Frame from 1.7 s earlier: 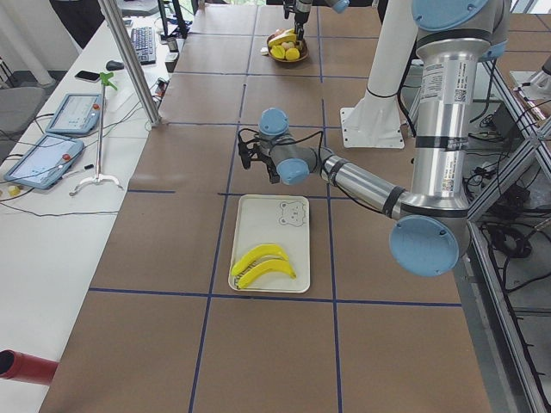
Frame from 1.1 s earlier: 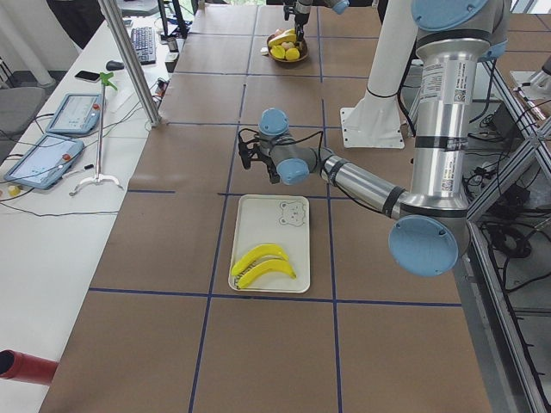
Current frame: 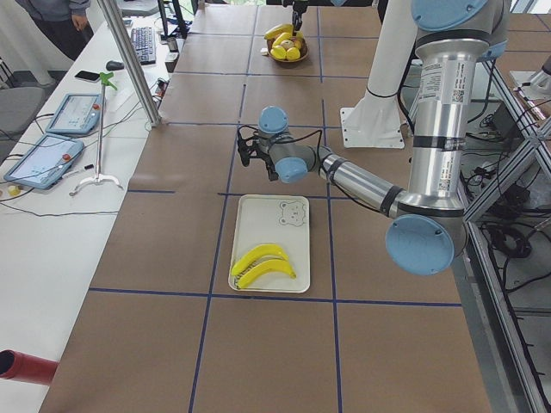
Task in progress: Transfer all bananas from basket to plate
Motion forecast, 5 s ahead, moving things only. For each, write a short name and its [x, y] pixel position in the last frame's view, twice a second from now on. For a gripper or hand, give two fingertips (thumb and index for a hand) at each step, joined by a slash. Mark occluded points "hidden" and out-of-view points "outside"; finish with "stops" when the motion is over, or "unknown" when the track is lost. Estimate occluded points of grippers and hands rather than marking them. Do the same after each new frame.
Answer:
yellow banana: [282, 30] [274, 40] [267, 50] [267, 61] [274, 74] [278, 84] [279, 90] [280, 91] [281, 91] [282, 92] [281, 101]
hand on the right: [76, 27]/[80, 30] [65, 28]/[69, 32] [54, 29]/[58, 34] [43, 30]/[47, 34] [32, 29]/[37, 34] [25, 30]/[31, 35] [25, 31]/[30, 36] [34, 27]/[38, 31] [43, 23]/[47, 27] [52, 20]/[56, 23] [63, 19]/[67, 23]
robot's left gripper: [271, 178]/[266, 156] [268, 167]/[264, 144] [263, 148]/[259, 125] [261, 128]/[255, 105] [262, 114]/[254, 92] [264, 105]/[254, 84] [272, 102]/[262, 81] [273, 97]/[267, 84] [272, 95]/[268, 87] [272, 95]/[268, 88] [271, 101]/[267, 94]
robot's right gripper: [293, 36]/[292, 32] [285, 36]/[284, 33] [275, 52]/[274, 51] [279, 67]/[278, 67] [287, 81]/[286, 82] [290, 91]/[290, 92] [291, 97]/[290, 98] [291, 97]/[290, 98] [292, 98]/[291, 98] [293, 95]/[291, 97] [293, 86]/[291, 89]

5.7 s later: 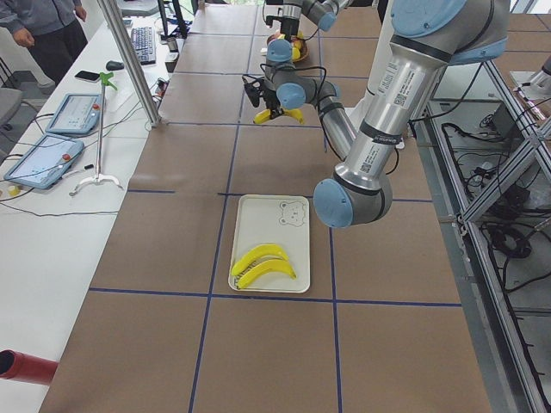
yellow banana: [279, 114] [280, 133] [276, 153] [269, 173] [265, 195] [261, 218] [258, 238] stops
hand on the left: [33, 41]/[28, 46] [35, 40]/[31, 45] [35, 40]/[31, 44] [33, 40]/[29, 45] [29, 41]/[25, 46] [24, 42]/[19, 47] [17, 44]/[13, 48] [5, 50]/[3, 54] [11, 56]/[7, 61] [14, 59]/[9, 65] outside
hand on the right: [79, 17]/[84, 22] [78, 18]/[82, 22] [78, 18]/[83, 22] [79, 19]/[84, 22] [78, 19]/[83, 23] [77, 20]/[82, 24] [74, 22]/[79, 26] [65, 28]/[70, 32] outside outside outside
robot's left gripper: [272, 119]/[269, 113] [275, 133]/[271, 128] [269, 164]/[266, 158] [259, 180]/[253, 174] [257, 209]/[251, 204] [253, 235]/[247, 230] [250, 246]/[244, 239] [254, 230]/[241, 212] [256, 183]/[248, 163] [265, 165]/[260, 146] [268, 161]/[264, 142]
robot's right gripper: [282, 64]/[283, 64] [284, 54]/[284, 47] [288, 42]/[285, 32] [289, 41]/[286, 31] [289, 41]/[286, 31] [289, 40]/[286, 31] [289, 40]/[286, 31] [288, 39]/[285, 30] [293, 28]/[288, 18] [299, 20]/[293, 10] [298, 27]/[291, 18]

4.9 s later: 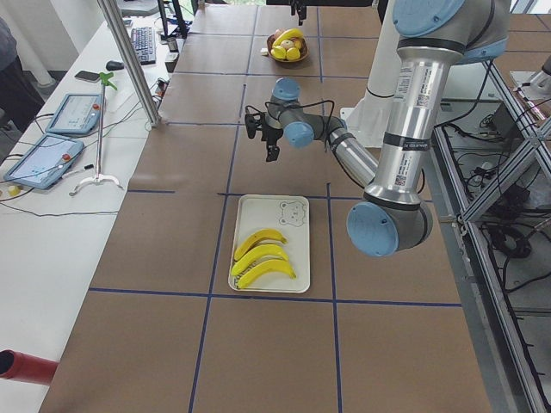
yellow banana: [288, 35] [288, 35] [288, 35] [288, 35] [288, 35] [288, 35] [283, 33] [277, 34] [269, 37] [264, 52] [270, 70]
robot's left gripper: [268, 161]/[264, 142] [269, 160]/[264, 142] [269, 159]/[265, 140] [269, 158]/[265, 139] [271, 157]/[266, 138] [271, 158]/[267, 139] [271, 157]/[267, 138] [271, 154]/[267, 135] [272, 142]/[269, 122] [270, 124]/[266, 104] [272, 111]/[264, 91]
robot's right gripper: [299, 25]/[292, 15] [298, 32]/[291, 23] [295, 35]/[289, 27] [294, 37]/[289, 30] [294, 38]/[289, 30] [294, 38]/[289, 32] [292, 36]/[289, 32] [288, 32]/[285, 29] [278, 37]/[275, 35] [273, 53]/[271, 51] [279, 71]/[277, 71]

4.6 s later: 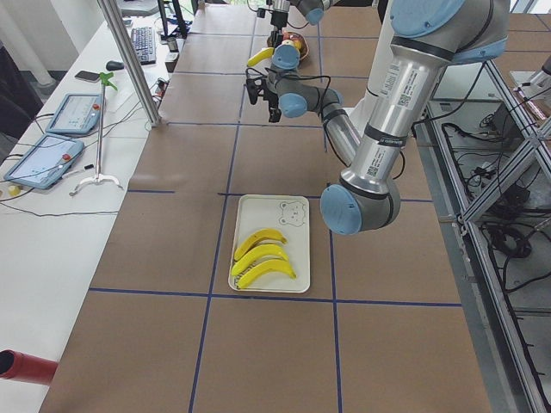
yellow banana: [263, 55] [271, 74] [277, 87] [279, 89] [281, 91] [280, 98] [278, 112] [274, 145] [269, 178] [266, 200] [263, 215]
robot's left gripper: [270, 121]/[265, 101] [272, 109]/[263, 89] [270, 103]/[260, 85] [273, 103]/[263, 85] [275, 101]/[268, 88] [273, 100]/[269, 93] [267, 117]/[263, 110] [258, 148]/[253, 141] [256, 185]/[251, 179] [256, 213]/[252, 205] [253, 226]/[249, 218]
robot's right gripper: [273, 56]/[272, 55] [279, 75]/[278, 76] [288, 90]/[286, 91] [291, 92]/[289, 93] [291, 92]/[289, 93] [292, 89]/[288, 91] [283, 82]/[281, 82] [272, 67]/[271, 65] [271, 51]/[268, 45] [276, 28]/[270, 21] [280, 20]/[272, 12]

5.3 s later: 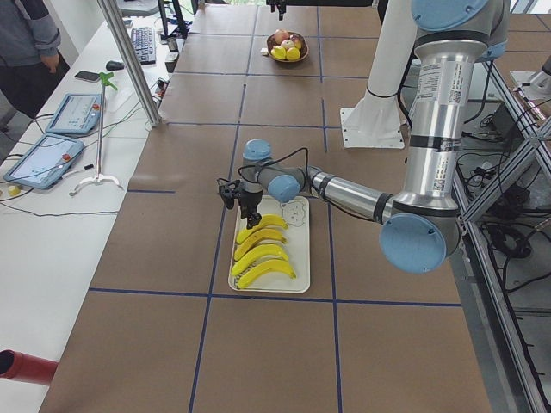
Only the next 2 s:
hand on the right: [47, 66]/[52, 72] [56, 66]/[60, 71] [48, 61]/[53, 66] [30, 53]/[35, 57] [38, 40]/[42, 45]
robot's left gripper: [249, 228]/[244, 219] [242, 240]/[239, 220] [246, 273]/[255, 248] [258, 292]/[269, 264] [256, 298]/[266, 268]
robot's right gripper: [280, 19]/[272, 12] [284, 12]/[277, 5] outside outside outside

